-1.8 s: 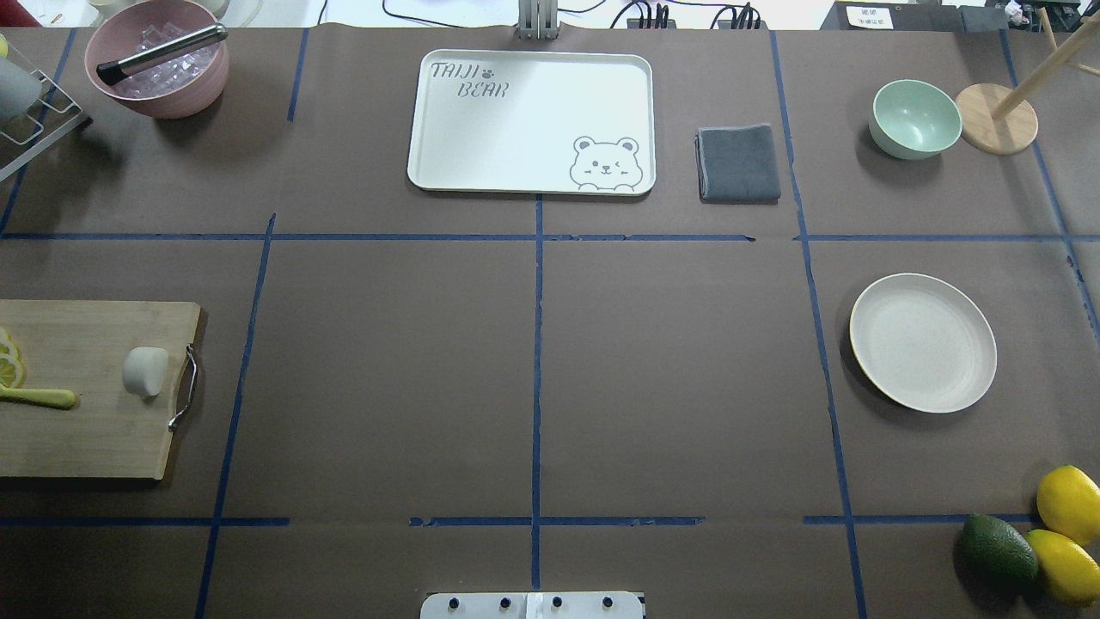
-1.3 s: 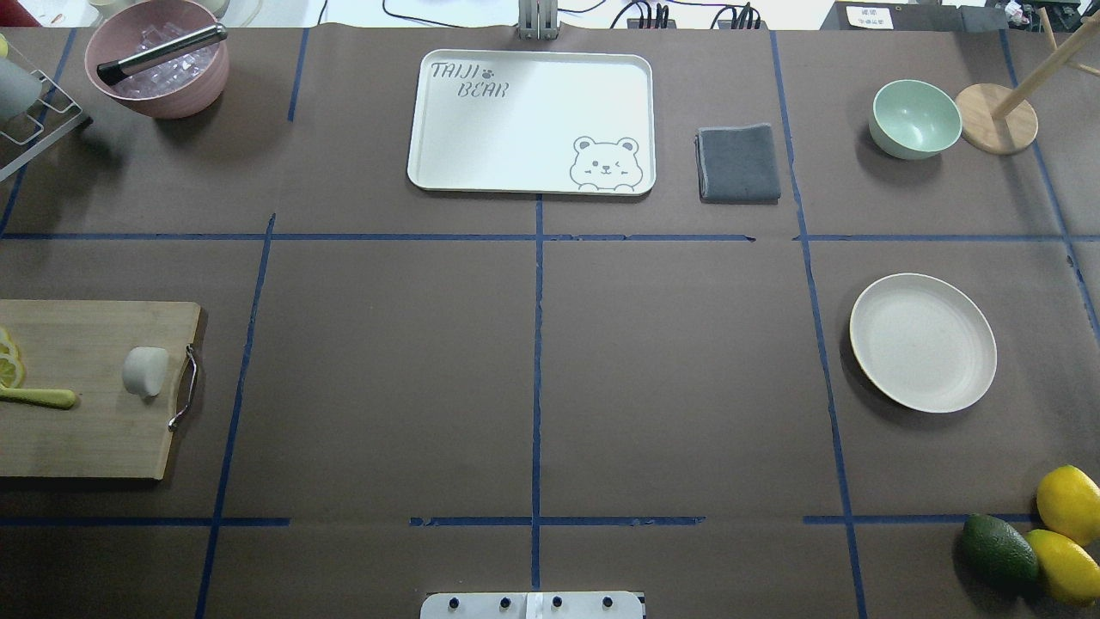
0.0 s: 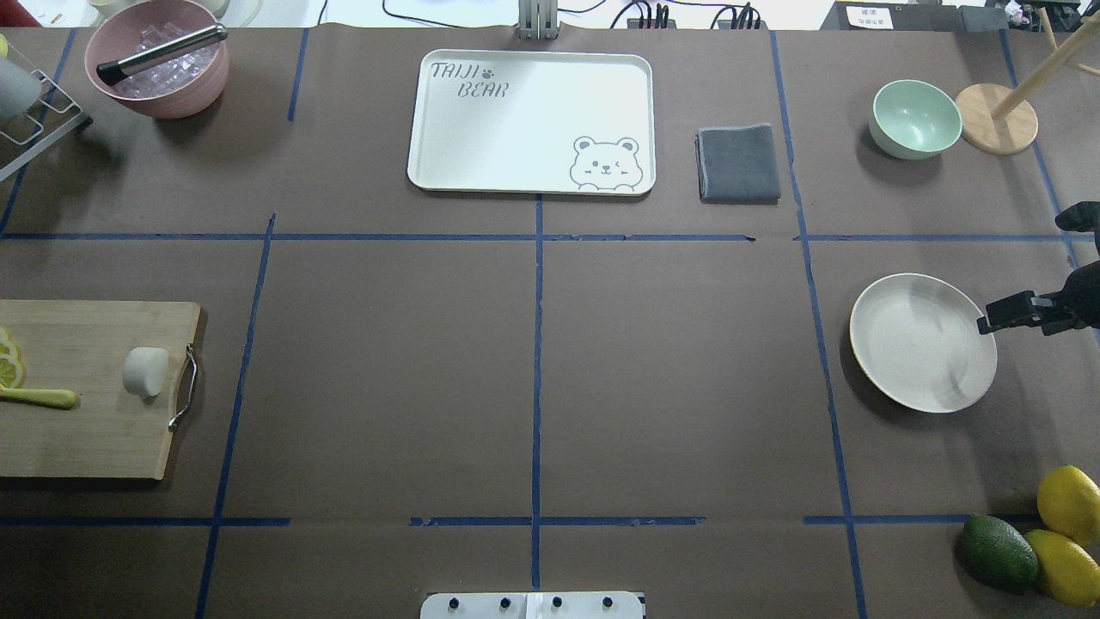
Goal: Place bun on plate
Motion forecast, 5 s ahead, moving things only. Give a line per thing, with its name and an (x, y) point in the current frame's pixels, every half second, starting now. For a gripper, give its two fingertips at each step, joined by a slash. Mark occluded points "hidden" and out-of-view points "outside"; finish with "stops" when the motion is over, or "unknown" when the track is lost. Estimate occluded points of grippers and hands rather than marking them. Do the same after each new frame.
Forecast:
round white plate: (923, 342) (923, 342) (923, 342) (923, 342) (923, 342) (919, 346) (858, 303) (729, 265) (572, 307) (533, 321) (533, 329)
robot's right gripper: (982, 327)/(1041, 328) (972, 343)/(1030, 343) (969, 351)/(1023, 350) (967, 353)/(1014, 353) (970, 354)/(999, 353) (980, 348)/(983, 348) (953, 307)/(956, 307) (797, 272)/(800, 273) (637, 321)/(640, 322) (599, 335)/(602, 336) (598, 341)/(603, 342)

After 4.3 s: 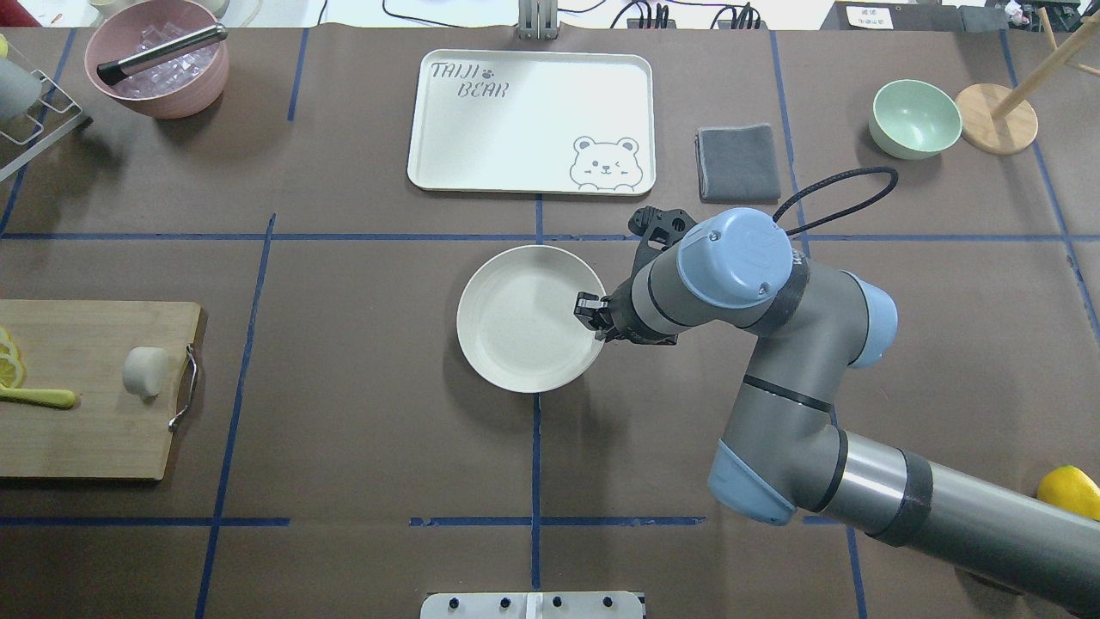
robot's left gripper: outside outside outside outside outside (22, 301)/(95, 294) (88, 357)/(157, 350) (108, 371)/(174, 364) (115, 369)/(180, 363) stops
robot's right gripper: (601, 332)/(604, 333) (599, 340)/(602, 341) (587, 335)/(614, 343) (589, 294)/(651, 315) (653, 257)/(720, 265) (759, 217)/(828, 213) (879, 201)/(946, 188) (959, 205)/(1025, 188) (986, 214)/(1053, 196) stops

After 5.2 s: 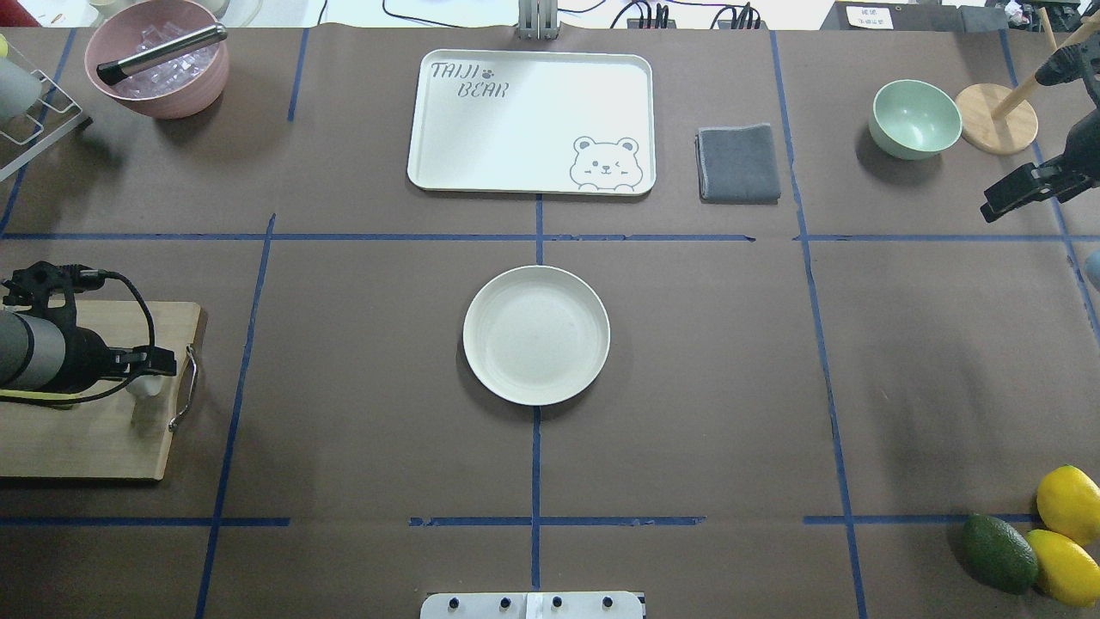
white bun: (146, 371) (142, 373) (138, 373) (172, 358) (293, 306) (387, 303) (473, 313) (536, 328) (536, 344) stops
robot's left gripper: (120, 373)/(172, 368) (126, 374)/(162, 371) (133, 373)/(153, 371) (160, 361)/(177, 359) (287, 300)/(305, 298) (406, 309)/(424, 306) (516, 314)/(533, 311) (529, 330)/(547, 326) (527, 342)/(552, 338) (515, 344)/(558, 338) (478, 306)/(544, 301)
robot's right gripper: (987, 215)/(1055, 197) (987, 215)/(1054, 197) (986, 216)/(1053, 199) (1010, 219)/(1077, 204) outside outside stops

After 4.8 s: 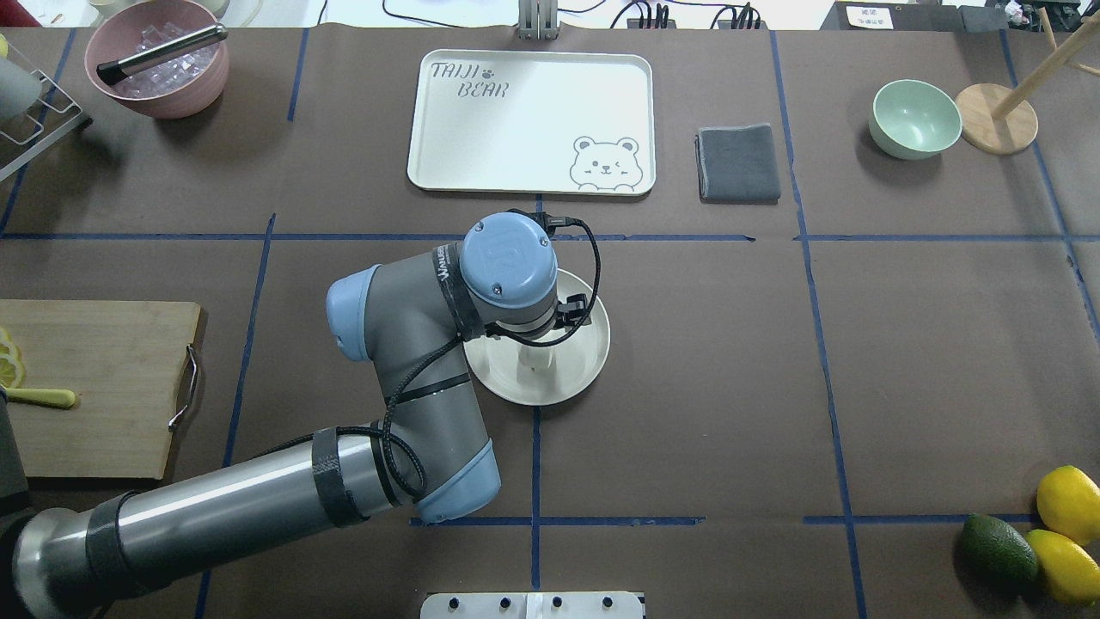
robot's left gripper: (500, 332)/(561, 326) (422, 280)/(493, 280) (232, 228)/(306, 238) outside/(49, 188) outside outside outside outside outside outside outside

